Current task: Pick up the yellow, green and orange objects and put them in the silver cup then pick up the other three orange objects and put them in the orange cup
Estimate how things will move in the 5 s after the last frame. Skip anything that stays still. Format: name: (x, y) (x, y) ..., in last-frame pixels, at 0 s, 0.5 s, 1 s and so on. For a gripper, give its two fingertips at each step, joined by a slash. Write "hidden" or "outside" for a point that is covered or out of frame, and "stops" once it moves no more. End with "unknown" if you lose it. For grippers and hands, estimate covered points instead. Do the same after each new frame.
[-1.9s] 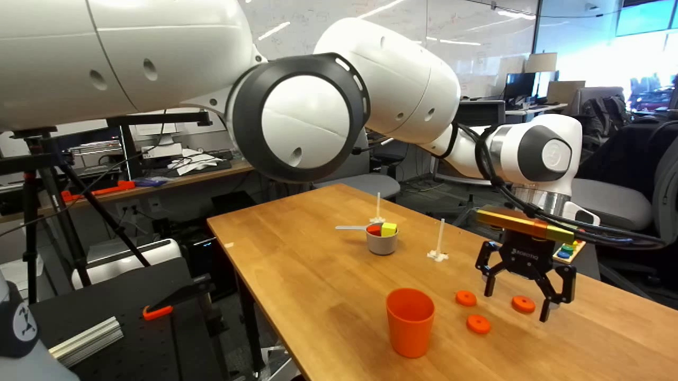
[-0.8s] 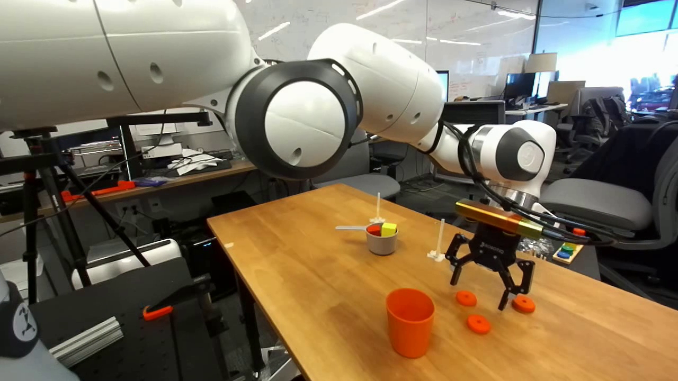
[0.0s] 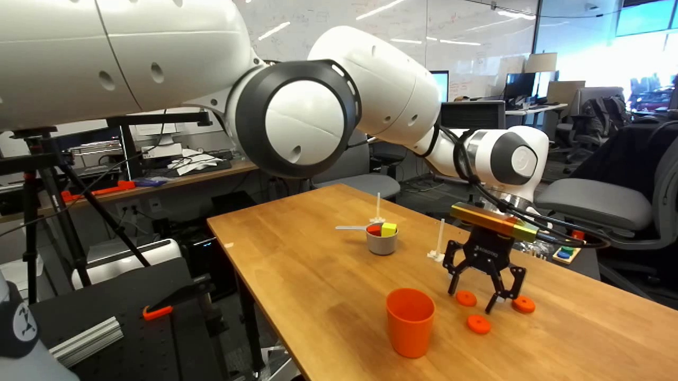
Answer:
orange disc: (466, 298) (479, 302) (511, 297) (495, 262) (473, 246) (452, 233) (443, 228) (449, 202) (443, 158) (427, 143) (422, 156)
gripper: (489, 314)/(453, 295) (489, 315)/(468, 303) (523, 310)/(499, 298) (509, 269)/(486, 261) (484, 259)/(463, 251) (462, 239)/(442, 233) (449, 238)/(429, 232) (464, 212)/(444, 208) (457, 155)/(438, 154) (437, 143)/(419, 143) (431, 157)/(413, 156)

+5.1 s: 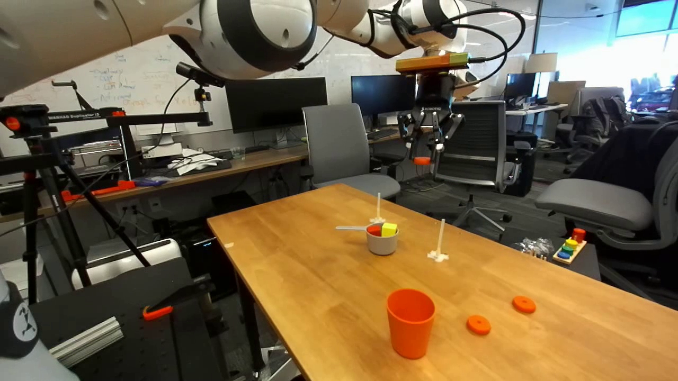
orange disc: (422, 161) (437, 212) (435, 266) (422, 272) (414, 275) (407, 297) hidden hidden hidden hidden hidden
gripper: (434, 162)/(414, 161) (450, 216)/(428, 210) (447, 273)/(426, 262) (433, 280)/(412, 268) (425, 283)/(404, 270) (418, 308)/(396, 290) (451, 321)/(402, 288) (493, 285)/(440, 268) (502, 253)/(451, 244) (551, 254)/(494, 242) (548, 260)/(493, 248)

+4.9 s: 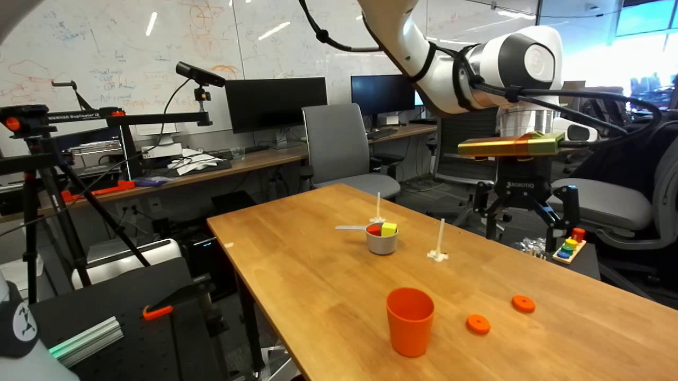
gripper: (551, 253)/(494, 241) (553, 278)/(498, 264) (559, 291)/(506, 277) (562, 311)/(508, 293) (565, 312)/(511, 294) (557, 321)/(505, 302) (552, 322)/(507, 306) (559, 326)/(506, 305) (570, 304)/(519, 284) (585, 296)/(534, 277) (573, 315)/(524, 293)

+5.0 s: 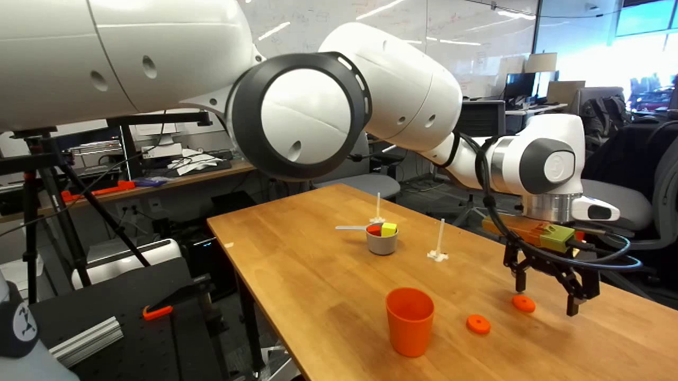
orange disc: (523, 304) (523, 304) (523, 304) (524, 303) (528, 298) (523, 286) (502, 270) (480, 254) (453, 240) (422, 247) (431, 290)
gripper: (573, 315)/(524, 293) (555, 320)/(510, 296) (550, 321)/(506, 296) (536, 325)/(509, 309) (537, 317)/(522, 308) (533, 299)/(527, 296) (503, 290)/(497, 287) (483, 269)/(477, 266) (457, 250)/(451, 247) (424, 253)/(417, 249) (411, 307)/(405, 302)

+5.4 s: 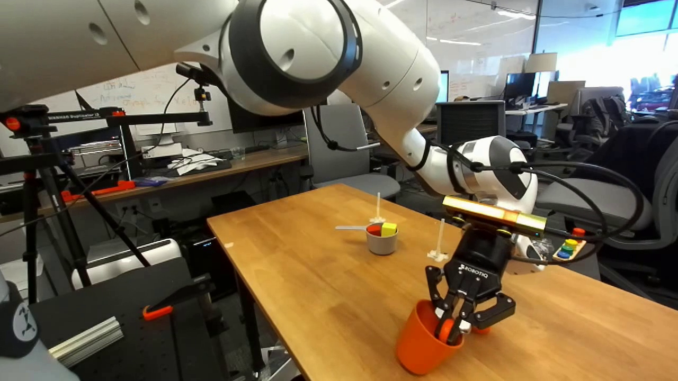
orange disc: (446, 331) (439, 331) (432, 330) hidden hidden hidden hidden hidden hidden hidden hidden
orange cup: (428, 339) (423, 341) (418, 343) (412, 344) (407, 345) stops
gripper: (450, 346)/(441, 341) (465, 350)/(456, 347) (433, 348)/(425, 344) (401, 336)/(393, 333) (392, 330)/(363, 320) (419, 303)/(364, 291) (477, 243)/(426, 241) (492, 266)/(443, 255) (511, 299)/(461, 280) (509, 324)/(461, 299) (508, 332)/(459, 305)

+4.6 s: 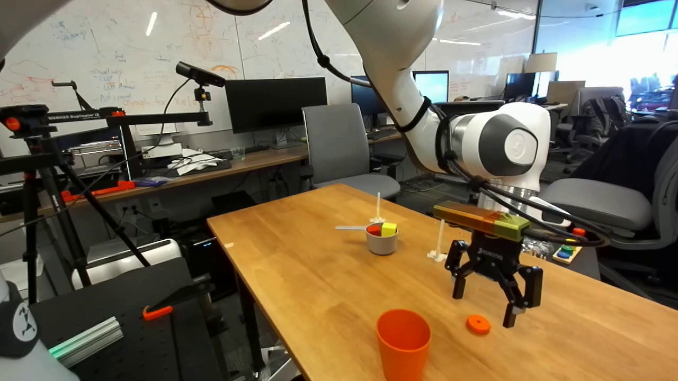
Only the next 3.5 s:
orange disc: (479, 324) (479, 324) (479, 324) (479, 324) (487, 325) (484, 298) (446, 278) (408, 259)
gripper: (508, 327)/(460, 301) (508, 333)/(460, 306) (506, 342)/(458, 314) (500, 341)/(466, 321) (500, 338)/(478, 325) (498, 304)/(476, 294) (469, 265)/(447, 258) (424, 265)/(401, 256)

